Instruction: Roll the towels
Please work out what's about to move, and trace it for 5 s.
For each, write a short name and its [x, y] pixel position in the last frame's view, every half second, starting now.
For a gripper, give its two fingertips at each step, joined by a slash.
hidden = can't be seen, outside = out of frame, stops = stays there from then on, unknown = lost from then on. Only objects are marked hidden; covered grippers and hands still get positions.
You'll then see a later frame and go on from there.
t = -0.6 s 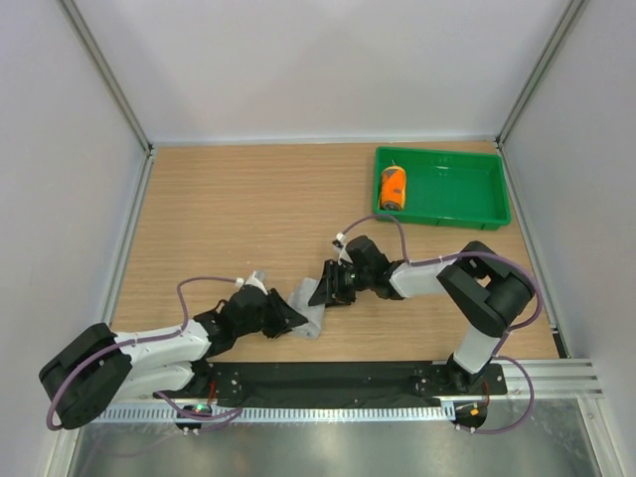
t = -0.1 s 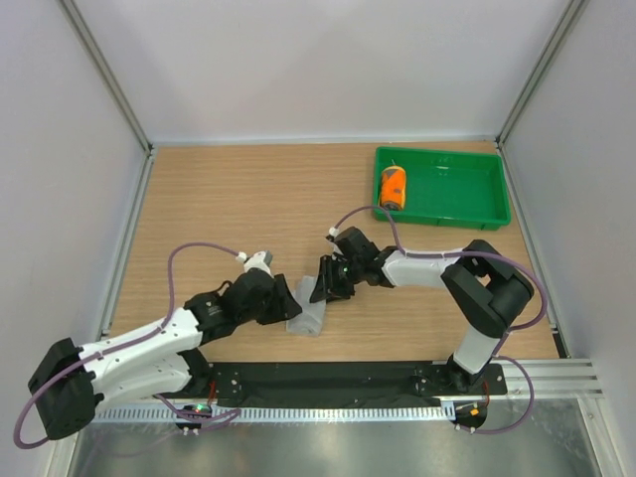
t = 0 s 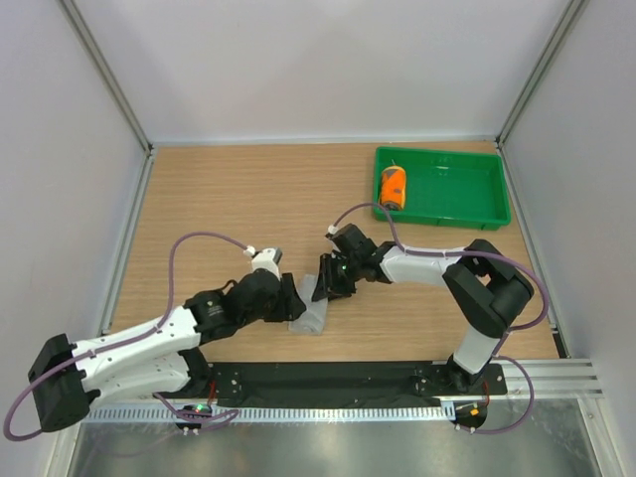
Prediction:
grey towel: [310, 304] [310, 304] [310, 304] [310, 304] [307, 304] [303, 304] [316, 285] [356, 233] [397, 181] [408, 185] [416, 190]
robot's left gripper: [289, 306]/[305, 306] [305, 313]/[322, 321] [304, 315]/[319, 320] [299, 319]/[313, 322] [297, 319]/[310, 321] [291, 319]/[304, 319] [286, 319]/[302, 320] [281, 299]/[301, 304] [266, 304]/[286, 309] stops
robot's right gripper: [315, 299]/[323, 300] [315, 299]/[325, 299] [312, 300]/[330, 299] [305, 293]/[334, 292] [311, 303]/[334, 303] [299, 304]/[317, 304] [296, 308]/[301, 308] [314, 244]/[319, 244] [395, 183]/[400, 184] [413, 185]/[417, 188] [413, 199]/[417, 202]

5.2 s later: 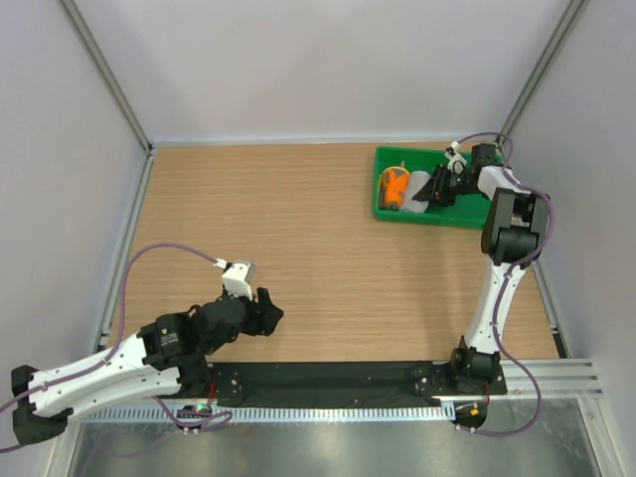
robot's left gripper: [263, 306]/[283, 311] [263, 306]/[283, 311] [263, 306]/[283, 311] [252, 295]/[274, 298] [220, 258]/[261, 261] [180, 232]/[217, 220] [170, 240]/[201, 227] [195, 242]/[226, 237] [197, 233]/[228, 230] stops
robot's right gripper: [413, 201]/[416, 203] [408, 196]/[422, 204] [418, 180]/[437, 187] [404, 179]/[427, 182] [391, 197]/[416, 198] [389, 202]/[413, 203] [388, 201]/[412, 202] [389, 202]/[414, 202] [389, 205]/[415, 206] stops

